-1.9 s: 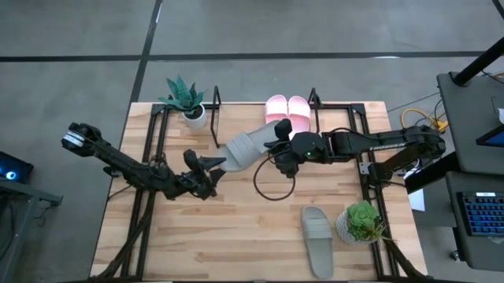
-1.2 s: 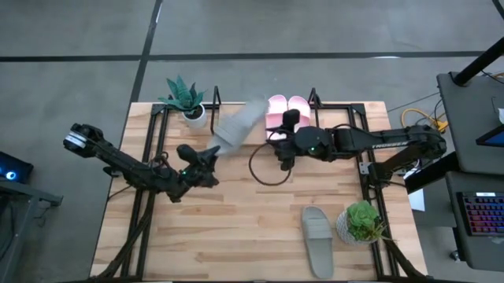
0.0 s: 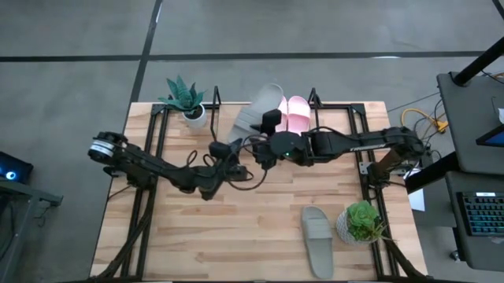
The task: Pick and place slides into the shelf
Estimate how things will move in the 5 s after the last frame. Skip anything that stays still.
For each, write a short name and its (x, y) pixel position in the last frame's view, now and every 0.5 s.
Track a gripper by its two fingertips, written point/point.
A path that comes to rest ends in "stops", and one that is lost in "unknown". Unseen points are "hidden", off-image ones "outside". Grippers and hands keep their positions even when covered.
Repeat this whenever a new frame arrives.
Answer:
robot's right gripper: (250, 138)/(251, 127) (255, 129)/(256, 119) (256, 126)/(256, 121) (258, 122)/(258, 122) (256, 126)/(256, 122) (273, 133)/(273, 121) (272, 140)/(271, 130) (273, 126)/(273, 114) (273, 127)/(271, 116) (269, 127)/(268, 122) (270, 122)/(270, 122)

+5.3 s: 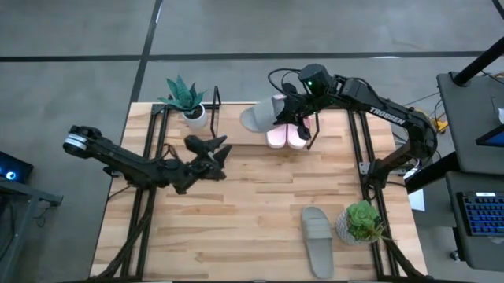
gray slide sandal: (268, 113) (260, 127) (253, 139) (252, 137) (251, 133) (247, 124) (255, 116) stops
robot's left gripper: (226, 137)/(230, 143) (223, 150)/(227, 159) (228, 160)/(230, 168) (229, 151)/(231, 158) (233, 151)/(233, 152) (225, 140)/(225, 141) (236, 135)/(236, 136) (240, 132)/(240, 133) stops
robot's right gripper: (273, 124)/(273, 124) (266, 139)/(266, 139) (264, 143)/(264, 143) (266, 145)/(266, 145) (266, 147)/(266, 147) (261, 127)/(260, 123) (257, 137)/(256, 122) (257, 133)/(256, 119) (256, 125)/(255, 113) (256, 117)/(256, 110) (256, 111)/(256, 111)

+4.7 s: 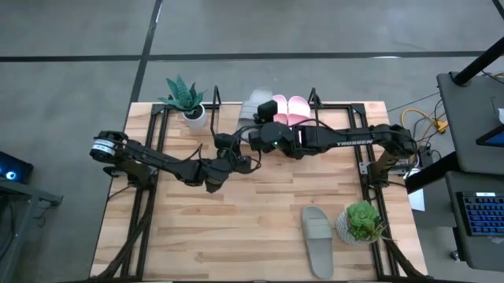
gray slide sandal: (255, 116) (257, 113) (254, 112) (250, 115) (251, 118) (251, 121) (253, 121) (252, 122) (252, 125) stops
robot's left gripper: (240, 132)/(240, 133) (241, 132)/(241, 135) (225, 132)/(228, 136) (207, 135)/(211, 140) (205, 138)/(209, 144) (206, 140)/(211, 145) stops
robot's right gripper: (256, 114)/(256, 112) (256, 111)/(256, 110) (255, 107)/(255, 107) (247, 110)/(247, 110) (254, 118)/(254, 118) (252, 118)/(252, 118) (253, 123)/(253, 122) (252, 123)/(253, 121) (252, 130)/(253, 124) (255, 134)/(256, 123) (260, 135)/(261, 123)

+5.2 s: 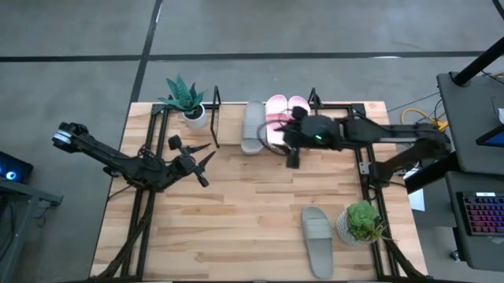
gray slide sandal: (318, 241) (318, 241) (318, 241) (318, 241) (318, 241) (318, 241) (316, 239) (305, 234) (293, 242) (286, 259) (282, 257)
robot's left gripper: (210, 144)/(214, 150) (214, 147)/(217, 153) (229, 171)/(231, 178) (237, 180)/(238, 187) (238, 182)/(239, 189) (238, 182)/(239, 189) (238, 182)/(239, 189) (238, 183)/(239, 190) (241, 210)/(239, 217) (241, 219)/(240, 225) (247, 224)/(243, 234)
robot's right gripper: (271, 143)/(273, 131) (290, 183)/(288, 170) (308, 223)/(303, 210) (316, 252)/(313, 239) (317, 240)/(315, 231) (317, 244)/(315, 234) (316, 229)/(315, 222) (306, 221)/(306, 220) (298, 217)/(298, 217) (285, 241)/(285, 241) (274, 239)/(274, 239)

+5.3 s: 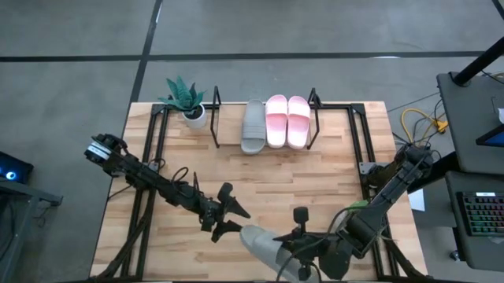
gray slide sandal: (280, 255) (277, 257) (272, 250) (269, 248) (272, 232) (266, 179) (250, 137) (240, 121) (236, 118) (232, 119) (230, 121)
robot's left gripper: (250, 217)/(247, 229) (246, 229)/(240, 241) (247, 229)/(241, 241) (245, 234)/(244, 234) (249, 224)/(249, 225) (247, 194)/(247, 195) (231, 153)/(231, 153) (235, 138)/(235, 138) (236, 136)/(237, 136) (230, 138)/(230, 139) (229, 139)/(229, 139)
robot's right gripper: (274, 241)/(274, 241) (272, 240)/(272, 240) (267, 230)/(267, 230) (262, 229)/(262, 229) (270, 228)/(270, 226) (303, 207)/(303, 204) (308, 203)/(308, 200) (309, 197)/(310, 194) stops

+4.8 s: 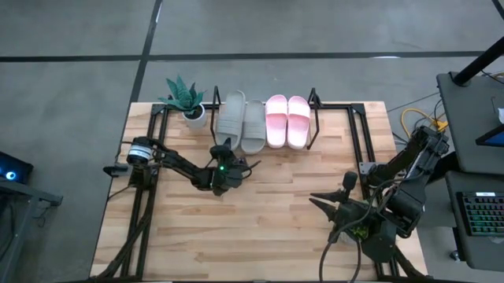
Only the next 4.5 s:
gray slide sandal: (231, 120) (230, 121) (228, 123) (228, 126) (227, 128) stops
robot's left gripper: (229, 139)/(229, 139) (228, 139)/(228, 139) (226, 138)/(226, 138) (227, 137)/(228, 141) (233, 139)/(233, 144) (230, 145)/(230, 152) (235, 154)/(237, 164) (226, 142)/(228, 150) (225, 136)/(227, 143) (227, 139)/(227, 139)

